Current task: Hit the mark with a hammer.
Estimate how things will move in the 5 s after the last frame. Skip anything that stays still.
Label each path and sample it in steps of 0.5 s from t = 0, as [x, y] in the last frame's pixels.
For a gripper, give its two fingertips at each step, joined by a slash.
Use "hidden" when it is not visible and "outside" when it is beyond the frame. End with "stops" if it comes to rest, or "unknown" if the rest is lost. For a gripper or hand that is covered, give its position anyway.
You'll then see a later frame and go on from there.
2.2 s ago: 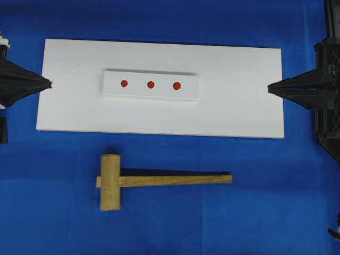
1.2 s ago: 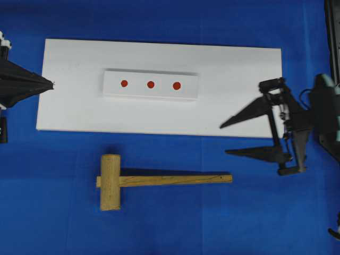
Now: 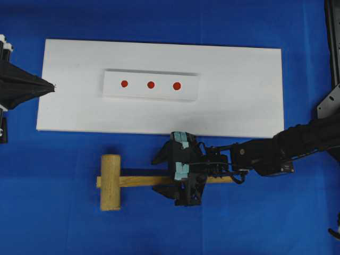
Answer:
wooden mallet: [164, 181] [165, 178] [166, 173] [164, 150] [162, 121] [160, 93] [156, 85] [154, 79] stops
left gripper: [55, 86]/[55, 90] [55, 86]/[55, 90] [54, 86]/[54, 90] [54, 86]/[54, 91] [55, 86]/[55, 91] [55, 87]/[55, 91] [55, 87]/[55, 91] [54, 87]/[54, 91] [56, 65]/[53, 95] [74, 64]/[71, 94] [91, 63]/[91, 92]
right gripper: [151, 163]/[152, 188] [154, 169]/[152, 183] [152, 167]/[152, 179] [151, 144]/[151, 156] [149, 115]/[148, 128] [147, 87]/[146, 99] [138, 77]/[141, 91] [136, 69]/[141, 84] stops

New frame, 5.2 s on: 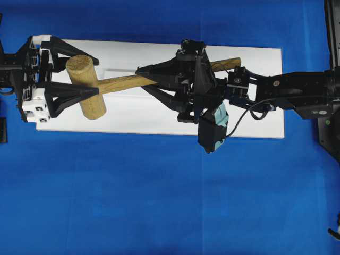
wooden mallet: [154, 81] [154, 83] [153, 84] [152, 81] [152, 85] [151, 89] [151, 88] [153, 88] [168, 89] [180, 87] [181, 79]
left gripper: [99, 62]/[99, 91] [100, 68]/[100, 89] [100, 70]/[101, 88] [100, 68]/[101, 90] [99, 72]/[99, 96] [98, 75]/[98, 100] [98, 74]/[98, 100] [96, 70]/[96, 101] [74, 66]/[73, 102] [48, 66]/[46, 102] [42, 68]/[41, 104]
right gripper: [135, 72]/[141, 86] [135, 75]/[141, 89] [135, 70]/[140, 92] [138, 70]/[144, 100] [142, 70]/[145, 101] [143, 73]/[145, 96] [144, 80]/[145, 93] [147, 83]/[147, 92] [163, 84]/[162, 94] [177, 83]/[174, 93] [178, 75]/[175, 84]

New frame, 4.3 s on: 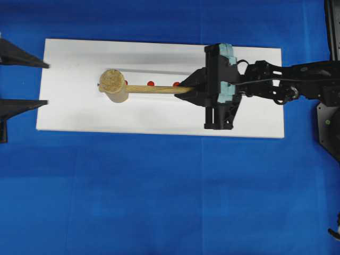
wooden mallet: [180, 90] [181, 81] [181, 73] [181, 73] [182, 82] [210, 69] [209, 84] [209, 86] [239, 76] [235, 85] [232, 90]
left gripper: [50, 66]/[48, 102] [44, 68]/[43, 103] [39, 69]/[38, 104] [36, 70]/[35, 105] stops
right gripper: [177, 86]/[174, 96] [178, 77]/[175, 87] [179, 69]/[176, 79] [179, 70]/[175, 79] [181, 79]/[176, 88] [209, 66]/[203, 76] [208, 80]/[203, 90] [209, 82]/[203, 92] [239, 72]/[232, 84] [235, 82]/[229, 92] [232, 86]/[226, 96]

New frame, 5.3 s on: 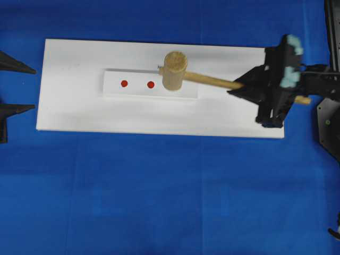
wooden mallet: [234, 85] [230, 80] [202, 84] [165, 89] [163, 89] [163, 89] [163, 89] [163, 91] [162, 92] [161, 94] [160, 97]
left gripper: [36, 72]/[35, 107] [36, 72]/[35, 107] [36, 72]/[35, 106] [38, 71]/[37, 105] [52, 68]/[52, 103] [86, 64]/[88, 98] [105, 65]/[107, 96] [113, 68]/[115, 93] [113, 71]/[115, 91] [111, 75]/[115, 90] [110, 81]/[115, 91]
right gripper: [233, 81]/[227, 92] [230, 76]/[223, 87] [202, 80]/[197, 91] [164, 85]/[161, 95] [161, 86]/[158, 96] [161, 86]/[158, 96] [161, 86]/[158, 96] [161, 86]/[158, 97] [160, 86]/[158, 102] [158, 83]/[157, 108] [155, 82]/[157, 114]

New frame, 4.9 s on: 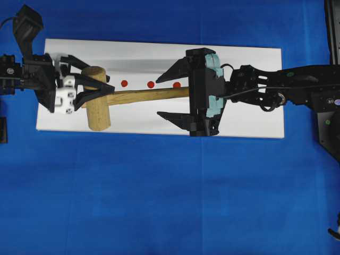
wooden mallet: [160, 95] [160, 105] [161, 107] [161, 104] [162, 104] [177, 104] [193, 103] [183, 129] [175, 154] [169, 173] [167, 175]
left gripper: [110, 78]/[115, 89] [111, 93]/[115, 98] [112, 97]/[116, 100] [113, 95]/[117, 97] [114, 91]/[116, 94] [102, 89]/[103, 92] [68, 83]/[68, 86] [67, 73]/[71, 89] [70, 68]/[74, 92] [73, 66]/[76, 94] [73, 66]/[76, 93]
right gripper: [156, 82]/[157, 113] [154, 85]/[157, 115] [154, 93]/[158, 113] [154, 97]/[157, 110] [155, 97]/[158, 109] [169, 97]/[172, 110] [186, 97]/[187, 109] [178, 122]/[178, 135] [170, 148]/[170, 160] [165, 167]/[164, 179] [163, 169]/[163, 180]

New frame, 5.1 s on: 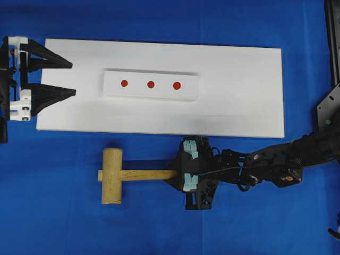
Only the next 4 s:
left gripper: [73, 65]/[76, 92] [73, 65]/[76, 92] [72, 64]/[75, 91] [69, 63]/[72, 91] [59, 62]/[61, 90] [48, 63]/[49, 94] [38, 67]/[39, 99] [39, 72]/[40, 102] [40, 72]/[40, 102]
right gripper: [163, 169]/[163, 180] [164, 169]/[164, 181] [164, 168]/[165, 189] [165, 157]/[168, 188] [182, 109]/[185, 143] [238, 67]/[239, 102] [275, 76]/[275, 109] [275, 80]/[273, 110] [275, 79]/[273, 109]

